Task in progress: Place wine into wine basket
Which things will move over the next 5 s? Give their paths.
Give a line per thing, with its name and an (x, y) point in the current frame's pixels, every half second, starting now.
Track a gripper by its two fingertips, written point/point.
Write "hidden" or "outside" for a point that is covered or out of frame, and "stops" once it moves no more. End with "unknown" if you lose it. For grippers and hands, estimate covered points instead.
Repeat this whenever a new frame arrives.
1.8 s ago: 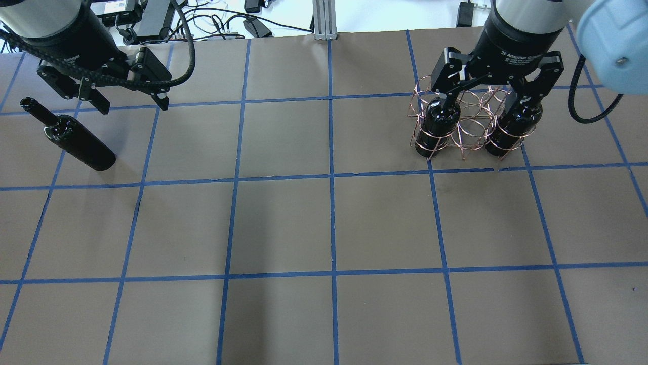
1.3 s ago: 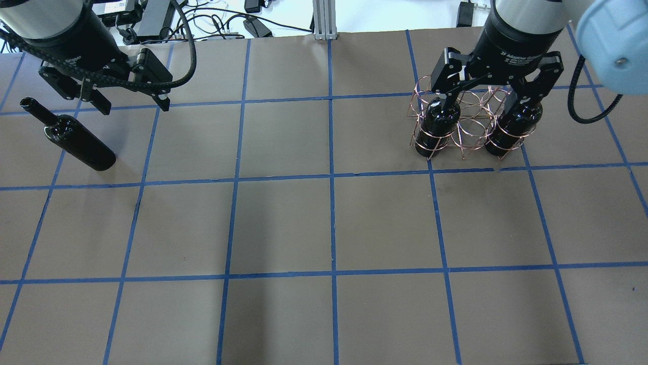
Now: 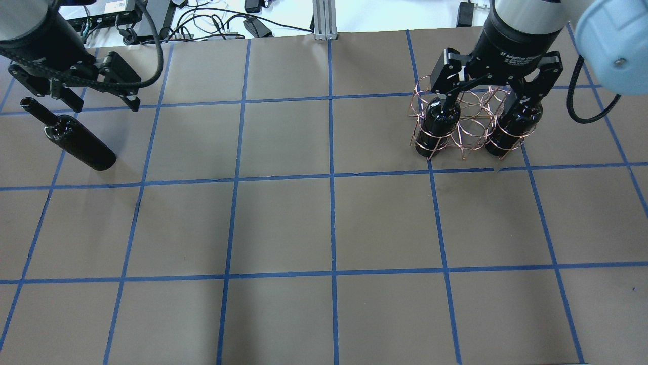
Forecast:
dark wine bottle: (76, 140) (76, 140) (76, 140) (76, 140) (76, 140) (76, 140) (76, 140) (76, 140) (75, 141) (73, 139) (93, 132)
robot's left gripper: (87, 109)/(140, 108) (9, 92)/(58, 95) outside/(25, 91) (7, 96)/(45, 98) (21, 104)/(55, 105) (31, 109)/(58, 109) (34, 110)/(59, 110) (37, 109)/(58, 110) (43, 114)/(55, 114) (41, 112)/(53, 113) (52, 105)/(64, 105)

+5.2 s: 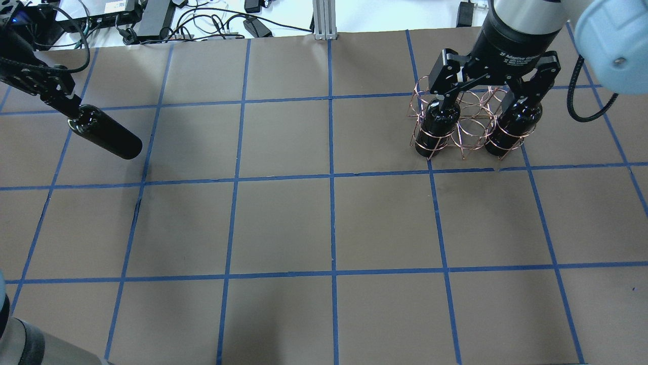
dark wine bottle: (100, 129) (127, 139) (126, 138) (124, 138) (126, 138) (128, 136) (128, 136) (128, 137) (128, 139) (135, 139) (183, 146)
robot's left gripper: (64, 103)/(76, 102) (109, 106)/(110, 106) (108, 104)/(110, 104) (88, 101)/(112, 100) (74, 100)/(112, 101) (77, 111)/(113, 112) (84, 115)/(113, 116) (86, 112)/(111, 113) (95, 116)/(109, 116) (100, 117)/(112, 117) (140, 114)/(154, 113)

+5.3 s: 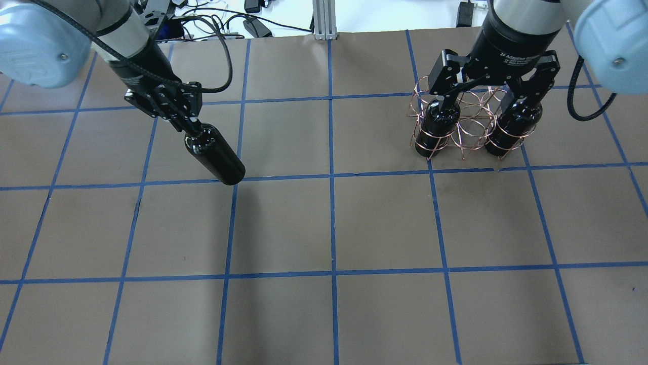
dark wine bottle: (212, 150) (232, 173) (253, 196) (274, 219) stops
robot's left gripper: (181, 127)/(195, 127) (233, 171)/(249, 171) (251, 193)/(267, 193) (256, 200)/(271, 200) (255, 203)/(272, 202) (221, 166)/(269, 163) (124, 99)/(178, 92) (71, 97)/(123, 91) (72, 102)/(123, 96) (81, 102)/(130, 95) (80, 101)/(129, 94)
robot's right gripper: (441, 106)/(498, 107) (441, 106)/(498, 107) (441, 106)/(498, 107) (441, 106)/(498, 107) (441, 106)/(499, 107) (441, 108)/(498, 109) (413, 108)/(470, 110) (299, 118)/(354, 123) (249, 170)/(298, 176) (247, 186)/(292, 193) (255, 192)/(285, 196)

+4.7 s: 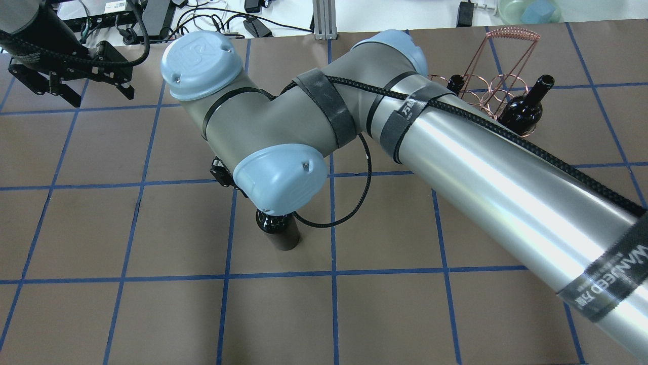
dark wine bottle: (276, 221) (278, 222) (287, 212) (362, 194) (470, 169) (498, 109) (496, 92) (496, 84) (497, 87) (492, 107) (490, 117)
robot's left gripper: (81, 102)/(130, 95) (77, 99)/(127, 94) (66, 104)/(117, 99) (76, 104)/(128, 100) (132, 103)/(183, 102) (145, 112)/(197, 114) (145, 116)/(197, 118) (142, 120)/(194, 121) stops
robot's right gripper: (249, 189)/(290, 195) (263, 194)/(278, 196) (268, 185)/(284, 187) (353, 156)/(371, 157) (482, 130)/(501, 130) (513, 60)/(532, 60) (508, 40)/(526, 40) (508, 34)/(526, 33) (510, 38)/(526, 37) (517, 37)/(517, 37) (517, 39)/(517, 39)

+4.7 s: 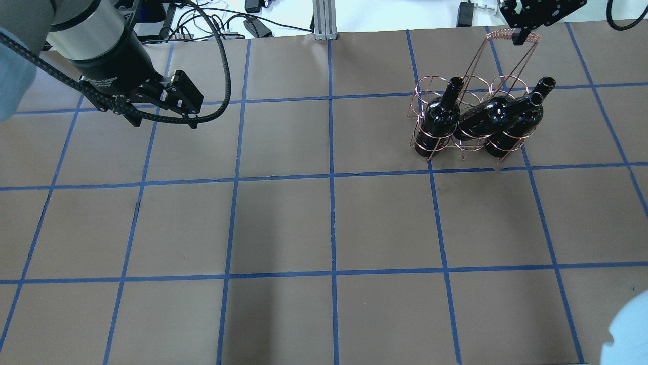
robot's right gripper: (517, 37)/(517, 37) (515, 45)/(516, 45) (506, 63)/(528, 61) (498, 89)/(538, 82) (509, 106)/(544, 99) (518, 107)/(537, 104) (520, 97)/(537, 94) (516, 86)/(534, 84) (513, 77)/(530, 75) (507, 74)/(527, 72) (499, 70)/(525, 67)

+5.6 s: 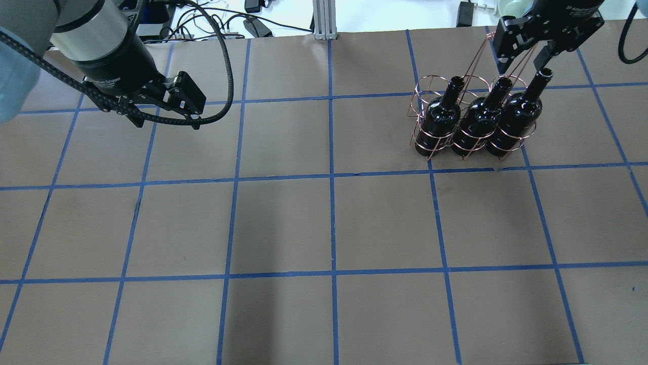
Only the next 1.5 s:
robot's left gripper: (142, 122)/(195, 124) (125, 120)/(180, 122) (119, 123)/(175, 125) (122, 125)/(177, 127)
robot's right gripper: (493, 73)/(530, 73) (465, 112)/(504, 115) (456, 104)/(511, 108) (453, 98)/(514, 102)

